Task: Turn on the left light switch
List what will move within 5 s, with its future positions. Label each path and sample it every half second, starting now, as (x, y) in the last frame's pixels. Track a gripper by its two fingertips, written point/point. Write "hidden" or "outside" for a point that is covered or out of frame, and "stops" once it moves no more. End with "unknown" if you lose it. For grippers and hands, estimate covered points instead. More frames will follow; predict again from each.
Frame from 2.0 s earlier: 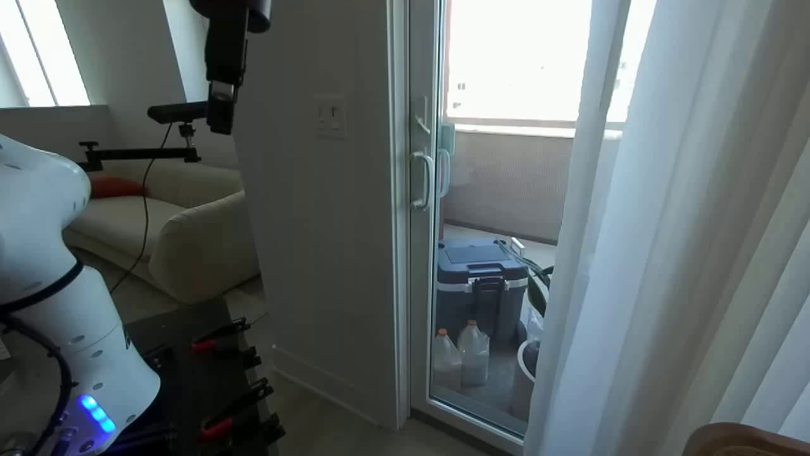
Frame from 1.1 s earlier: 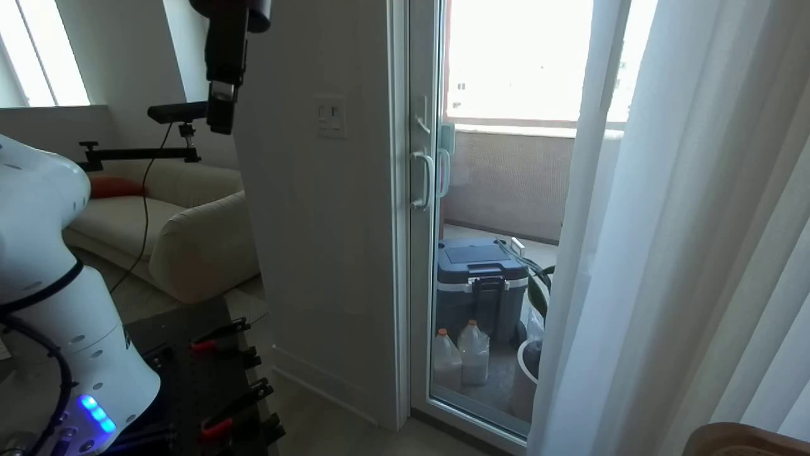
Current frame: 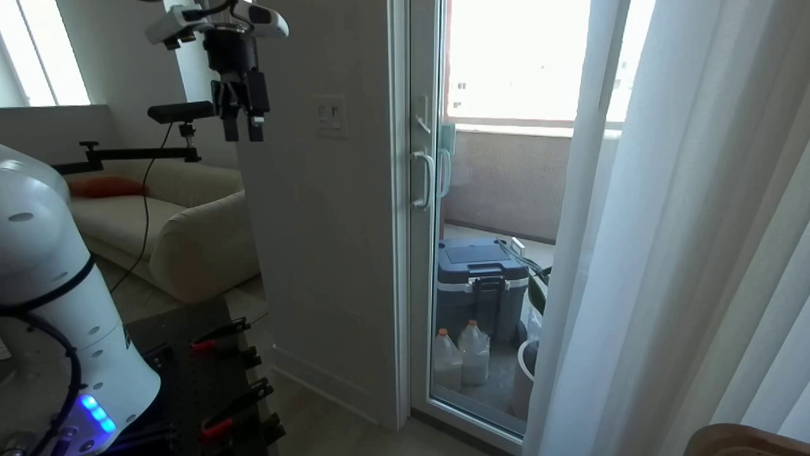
gripper: (258, 141)/(235, 141) (285, 142)/(261, 143) (291, 140)/(265, 138) (295, 128)/(270, 126) (299, 122)/(275, 120) (312, 121)/(298, 120) (313, 120)/(311, 120) (316, 120)/(316, 120) stops

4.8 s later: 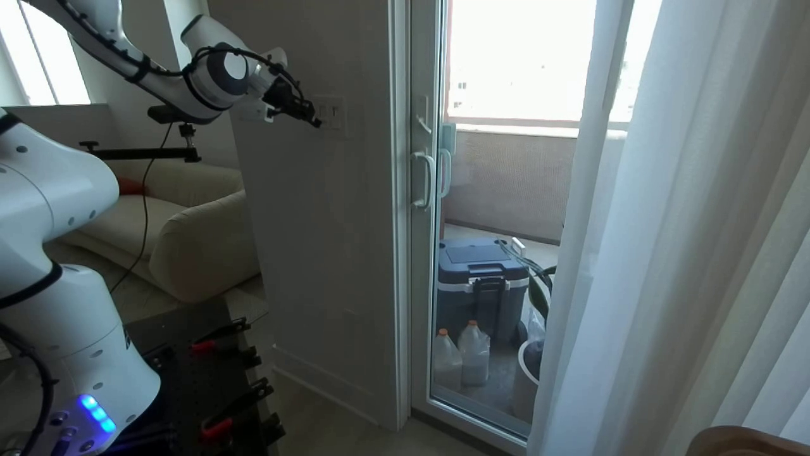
gripper: (319, 124)/(319, 124) (319, 124)/(319, 124) (333, 120)/(333, 120) (328, 132)/(328, 132) (308, 129)/(308, 129) (302, 126)/(302, 126) (308, 123)/(308, 123) (318, 123)/(318, 123) stops

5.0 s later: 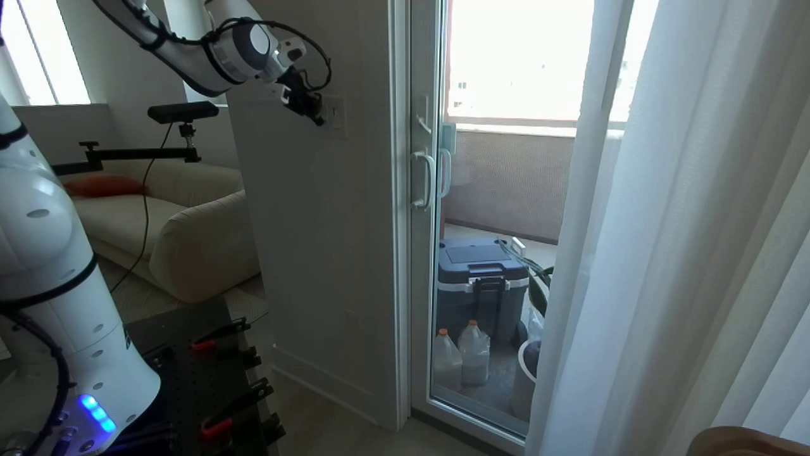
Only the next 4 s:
gripper: (321, 123)/(321, 123) (322, 122)/(322, 122) (322, 120)/(322, 120) (321, 114)/(321, 114) (325, 111)/(325, 112) (320, 111)/(320, 111) (310, 76)/(310, 76) (350, 20)/(331, 34) outside

